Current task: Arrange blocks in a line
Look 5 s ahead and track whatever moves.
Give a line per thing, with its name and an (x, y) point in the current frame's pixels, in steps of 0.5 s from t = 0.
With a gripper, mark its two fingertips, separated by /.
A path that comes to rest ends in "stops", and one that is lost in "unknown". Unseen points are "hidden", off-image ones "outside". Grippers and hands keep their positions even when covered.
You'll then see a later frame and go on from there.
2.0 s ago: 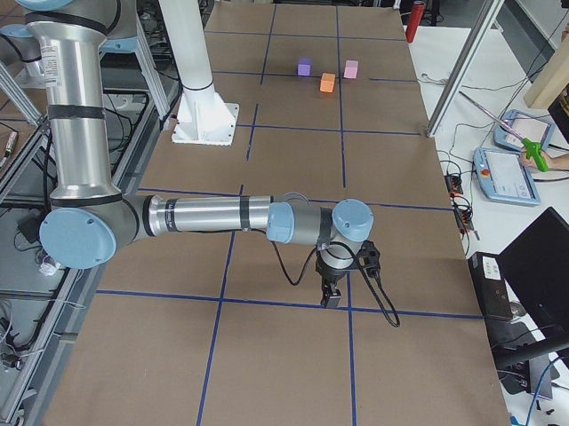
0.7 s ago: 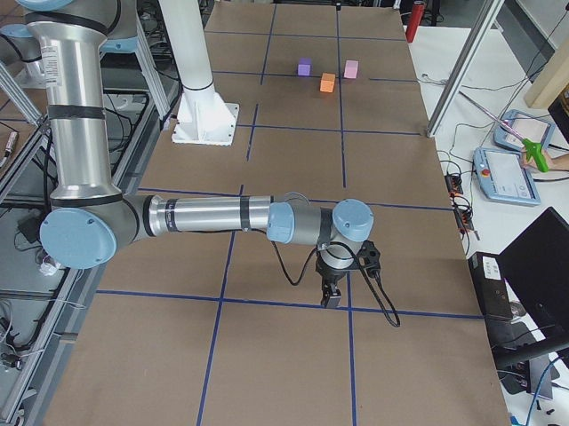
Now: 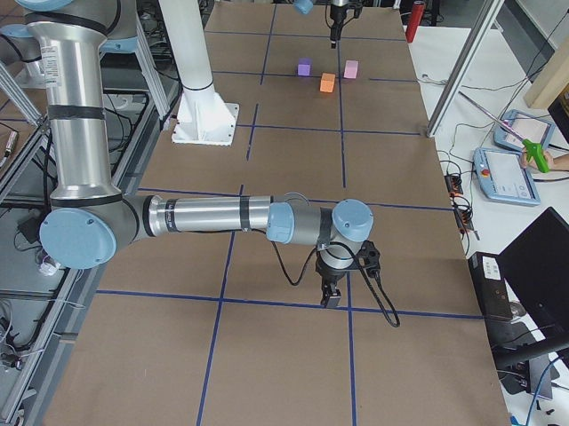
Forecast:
orange block: (327, 83) (327, 83) (327, 83) (327, 83) (327, 83) (327, 83) (328, 82) (331, 77) (337, 54) (333, 45) (331, 48)
robot's left gripper: (334, 45)/(330, 52) (327, 64)/(324, 72) (325, 71)/(322, 79) (323, 76)/(322, 84) (324, 77)/(323, 86) (325, 80)/(323, 88) (325, 82)/(323, 89) (329, 79)/(328, 84) (334, 53)/(333, 58) (331, 42)/(330, 48) (327, 49)/(326, 54)

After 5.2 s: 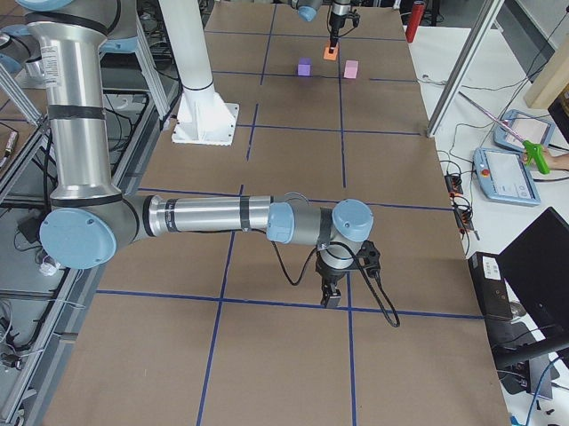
orange block: (331, 52) (329, 59) (327, 63) stops
robot's left gripper: (327, 52)/(327, 57) (326, 60)/(326, 65) (324, 64)/(324, 69) (323, 66)/(323, 70) (323, 67)/(323, 71) (322, 68)/(321, 73) (322, 65)/(322, 72) (324, 61)/(323, 68) (331, 44)/(330, 51) (338, 13)/(334, 20) outside/(321, 5)

